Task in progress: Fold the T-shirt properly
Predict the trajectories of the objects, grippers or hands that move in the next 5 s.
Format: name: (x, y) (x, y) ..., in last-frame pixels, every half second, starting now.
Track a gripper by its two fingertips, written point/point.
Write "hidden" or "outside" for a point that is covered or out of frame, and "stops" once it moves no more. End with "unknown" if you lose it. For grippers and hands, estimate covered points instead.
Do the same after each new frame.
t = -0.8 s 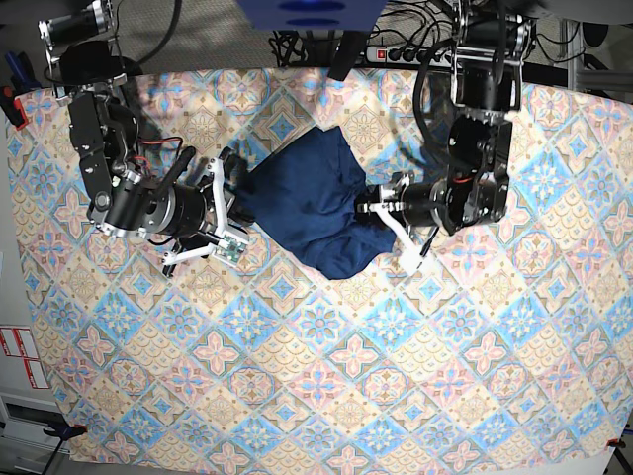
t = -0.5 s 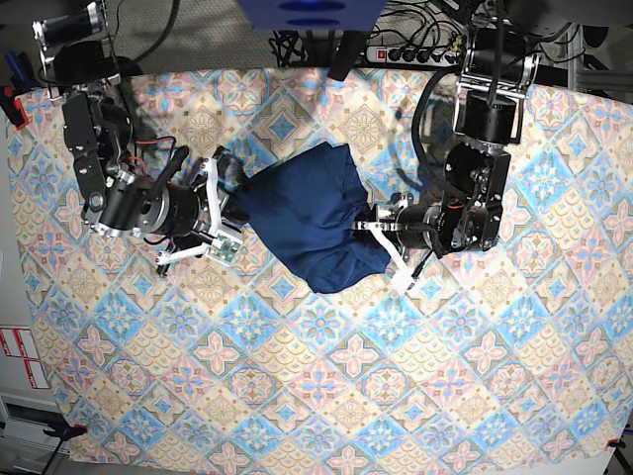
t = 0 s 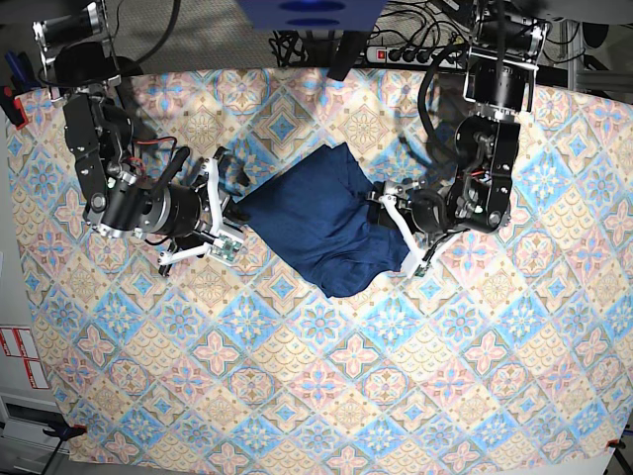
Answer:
dark blue T-shirt: (324, 221) (325, 221) (325, 221) (325, 222) (325, 228) (324, 234) stops
robot's left gripper: (396, 219)/(370, 209) (391, 167)/(371, 157) (377, 186)/(374, 186) (381, 212)/(378, 211) (372, 247)/(369, 247) (375, 252)/(373, 251) (488, 185)/(486, 186) (506, 162)/(505, 163) (501, 175)/(499, 176) (501, 185)/(499, 186) (501, 185)/(499, 186)
robot's right gripper: (232, 211)/(227, 221) (190, 222)/(186, 226) (218, 220)/(214, 224) (242, 206)/(238, 210) (248, 183)/(244, 188) (241, 196)/(237, 202) (343, 188)/(340, 194) (387, 205)/(383, 210) (376, 195)/(372, 198) (347, 210)/(343, 212) (378, 178)/(374, 181)

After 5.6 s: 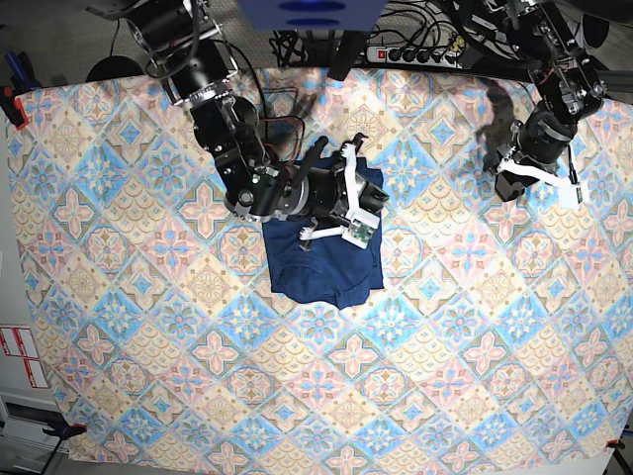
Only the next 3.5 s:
robot's left gripper: (494, 192)/(492, 193) (491, 190)/(489, 191) (490, 190)/(488, 190) (486, 191)/(484, 192) (505, 143)/(504, 143) (499, 44)/(499, 44) outside outside
robot's right gripper: (368, 188)/(365, 193) (320, 232)/(316, 236) (353, 204)/(349, 208) (329, 243)/(325, 248) (189, 158)/(185, 161) (86, 49)/(83, 50) outside outside

